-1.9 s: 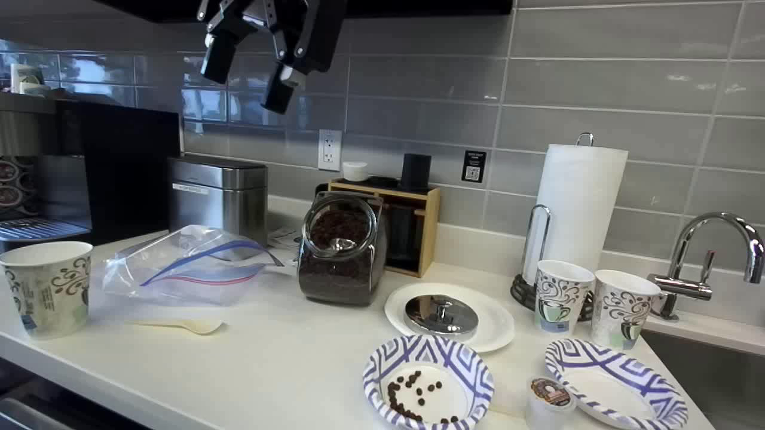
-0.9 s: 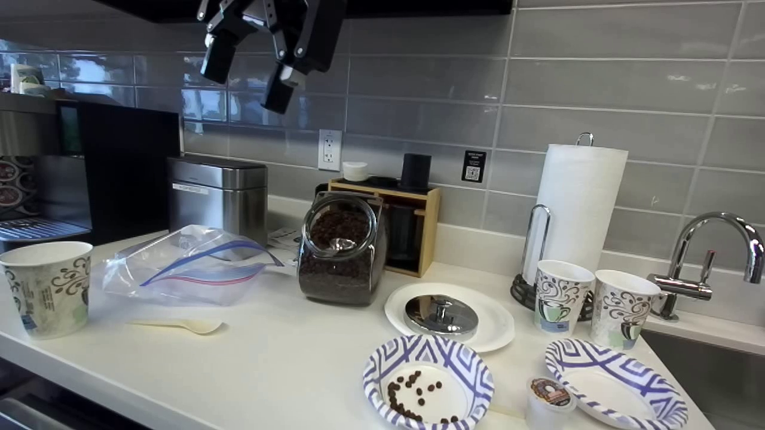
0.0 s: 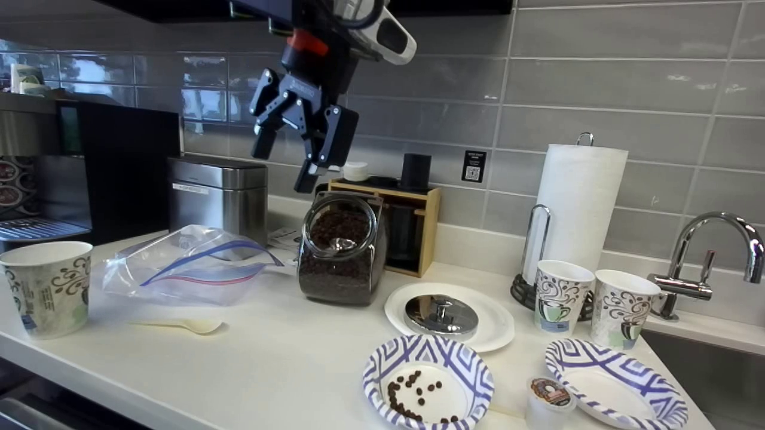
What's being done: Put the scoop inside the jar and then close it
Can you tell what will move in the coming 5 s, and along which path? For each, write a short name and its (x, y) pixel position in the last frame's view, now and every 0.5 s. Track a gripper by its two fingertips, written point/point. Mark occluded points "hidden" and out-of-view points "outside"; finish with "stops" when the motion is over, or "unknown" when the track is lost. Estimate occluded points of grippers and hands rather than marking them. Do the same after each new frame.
gripper: (302, 192)/(261, 160) (311, 234)/(271, 202) (312, 233)/(273, 200) (330, 255)/(284, 222) (330, 270)/(284, 234) (332, 283)/(286, 244) (341, 279)/(299, 238) (340, 278)/(302, 236) (341, 277)/(308, 236) (331, 272)/(313, 249) (315, 264)/(314, 262)

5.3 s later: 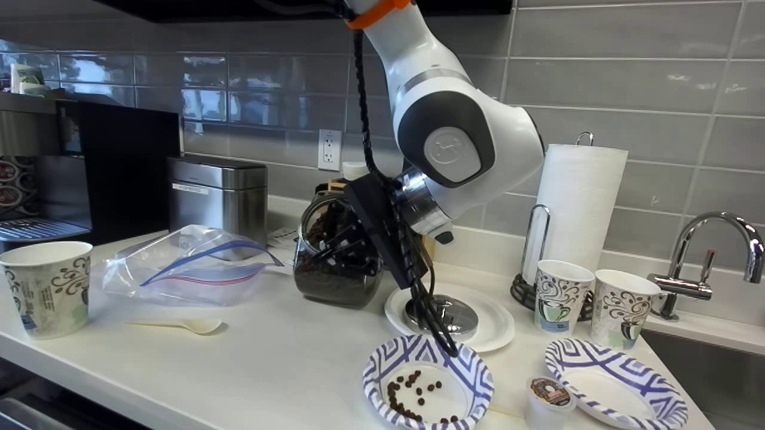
metal scoop: (337, 245) (336, 245) (335, 244) (334, 244) (333, 244) (333, 244) (333, 244) (332, 244) (336, 236) (336, 229) (336, 225)
gripper: (315, 263)/(314, 262) (316, 261)/(315, 260) (323, 256)/(317, 247) (321, 255)/(315, 245) (324, 259)/(302, 222) (317, 267)/(296, 228) (304, 256)/(299, 246) (303, 254)/(303, 252) (316, 246)/(316, 245) (317, 233)/(316, 232) (318, 231)/(317, 229)

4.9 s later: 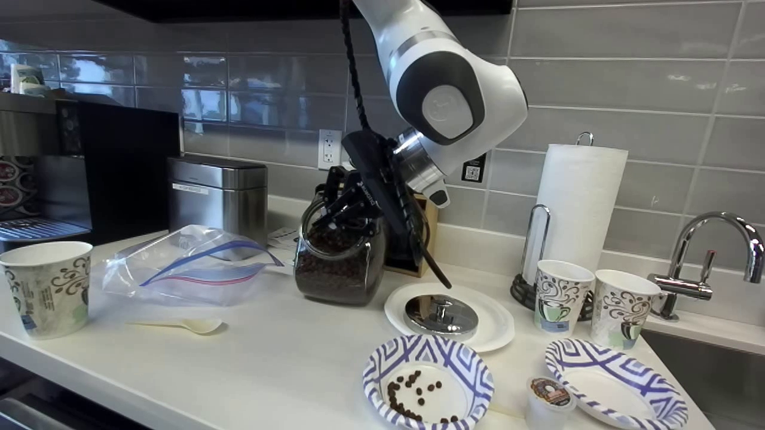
gripper: (317, 230)/(316, 228) (320, 236)/(319, 234) (324, 238)/(323, 237) (333, 245)/(317, 224) (350, 250)/(320, 213) (349, 250)/(316, 214) (371, 244)/(328, 212) (441, 252)/(390, 234) (458, 283)/(410, 262) (470, 306)/(423, 282) (480, 303)/(435, 281)

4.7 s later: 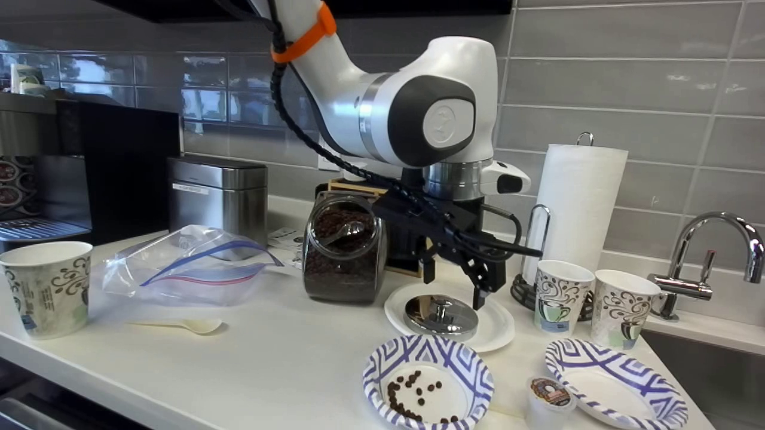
gripper: (477, 306)/(430, 283) (475, 305)/(432, 283) (468, 306)/(433, 287) (463, 308)/(429, 289) (453, 308)/(436, 298) (450, 303)/(445, 300) (456, 307)/(428, 291) (455, 309)/(416, 287) (447, 309)/(417, 292) (446, 311)/(412, 294) (442, 313)/(420, 302)

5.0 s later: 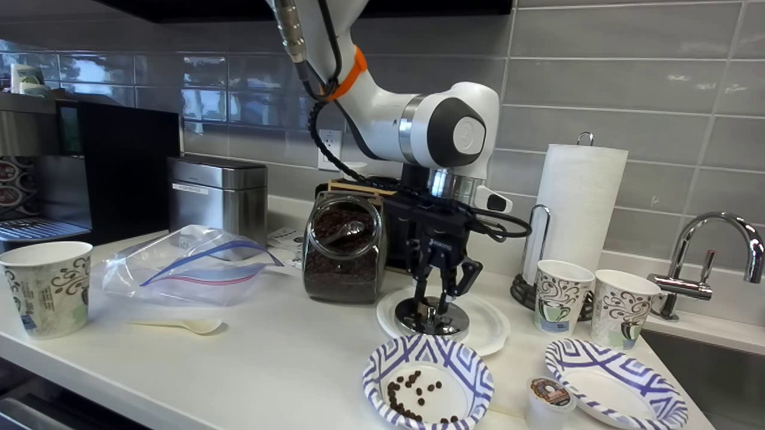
round chrome lid: (432, 319) (432, 319) (432, 319) (435, 315) (435, 290) (420, 269) (403, 248) (375, 227) (355, 216) (349, 214) (348, 218)
gripper: (442, 313)/(420, 302) (452, 313)/(411, 294) (441, 314)/(420, 304) (444, 309)/(422, 299) (445, 281)/(423, 273) (434, 262)/(411, 254) (409, 240)/(385, 230) (380, 220)/(357, 208) (363, 211)/(341, 198) (356, 213)/(334, 199) (352, 217)/(331, 203)

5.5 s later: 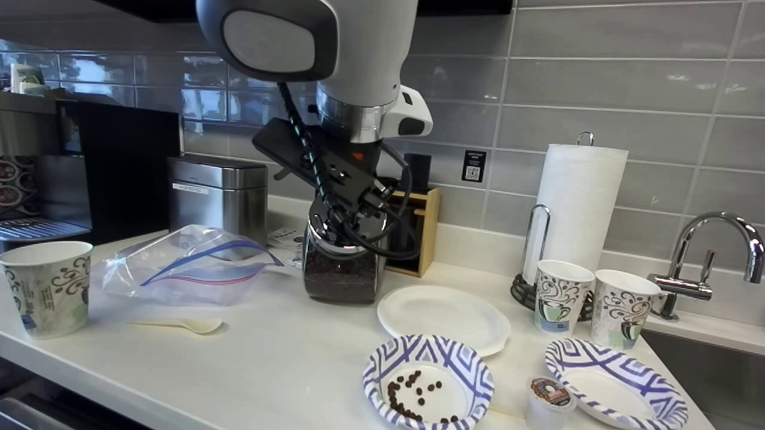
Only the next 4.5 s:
gripper: (353, 221)/(332, 207) (355, 220)/(335, 207) (352, 223)/(332, 210) (352, 224)/(332, 211) (351, 229)/(333, 213) (354, 232)/(330, 211) (360, 238)/(325, 206) (371, 233)/(333, 203) (360, 213)/(317, 180) (374, 192)/(321, 167)

